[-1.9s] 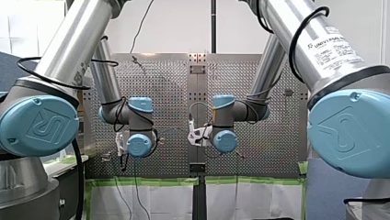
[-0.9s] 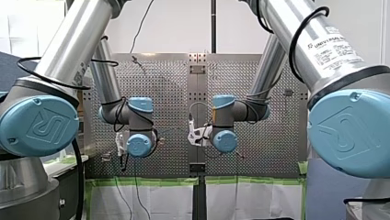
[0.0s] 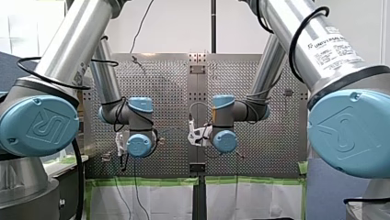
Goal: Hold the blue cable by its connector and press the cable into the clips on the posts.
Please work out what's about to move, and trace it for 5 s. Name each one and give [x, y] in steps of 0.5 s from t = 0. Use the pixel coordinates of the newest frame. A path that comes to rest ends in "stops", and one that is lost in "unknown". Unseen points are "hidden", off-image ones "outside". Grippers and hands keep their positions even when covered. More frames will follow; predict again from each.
blue cable: [136, 171] [136, 171] [136, 171] [136, 171] [136, 172] [135, 172] [134, 173] [134, 174] [135, 175] [132, 169] [133, 161]
robot's left gripper: [153, 134] [153, 134] [153, 134] [153, 134] [153, 134] [152, 137] [152, 137] [152, 137] [155, 135] [149, 126] [146, 110]
robot's right gripper: [208, 130] [208, 130] [208, 130] [208, 130] [208, 130] [208, 130] [204, 133] [197, 144] [197, 155] [197, 143] [192, 118]

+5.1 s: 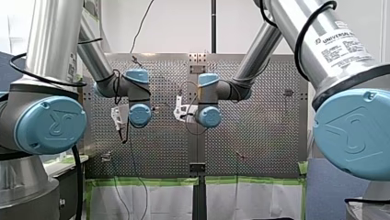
blue cable: [134, 160] [130, 151] [132, 146] [133, 142] [132, 139] [130, 136] [130, 135] [130, 134] [129, 132] stops
robot's left gripper: [145, 107] [138, 92] [134, 74] [130, 69] [126, 64] [122, 60] [120, 57] [119, 61] [117, 60] [117, 66] [115, 60]
robot's right gripper: [192, 113] [189, 92] [187, 88] [183, 80] [179, 69] [178, 68] [179, 67] [179, 66] [182, 66] [185, 67] [190, 66]

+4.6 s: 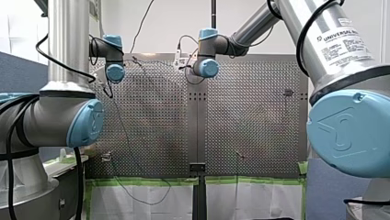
robot's left gripper: [116, 64] [114, 62] [114, 64] [113, 63] [111, 62] [111, 65] [115, 69] [115, 64] [117, 65] [116, 69] [118, 72]
robot's right gripper: [186, 67] [192, 65] [193, 67] [190, 65] [184, 65] [185, 70] [190, 72] [195, 69] [196, 70] [194, 70] [191, 70]

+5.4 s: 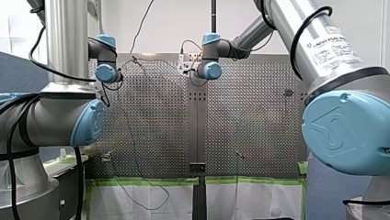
robot's left gripper: [118, 75] [119, 58] [123, 47] [126, 58] [126, 62] [131, 54] [131, 55] stops

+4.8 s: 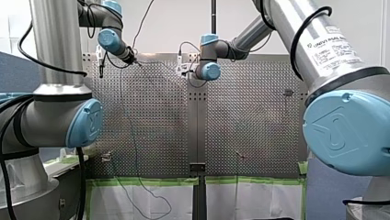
blue cable: [134, 137] [136, 138] [136, 144] [154, 149] [160, 150] [144, 150] [160, 150] [160, 150] [155, 151] stops
robot's left gripper: [131, 58] [135, 60] [142, 72] [156, 79] [157, 88] [152, 87] [156, 83] [162, 89] [166, 90] [167, 91] [170, 91]

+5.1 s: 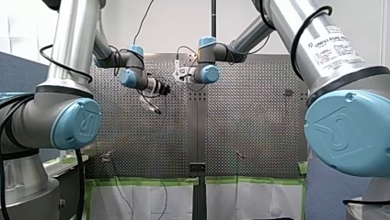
blue cable: [155, 151] [163, 151] [163, 151] [160, 151] [158, 152] [151, 152] [144, 152] [131, 146] [126, 138] [128, 135] [127, 134]
robot's left gripper: [171, 91] [177, 94] [177, 95] [171, 98] [167, 100] [159, 95] [148, 93] [135, 84] [124, 72] [122, 62] [122, 59]
robot's right gripper: [184, 77] [183, 77] [183, 77] [183, 77] [183, 77] [182, 78] [180, 81] [174, 78] [171, 66] [169, 62] [170, 60]

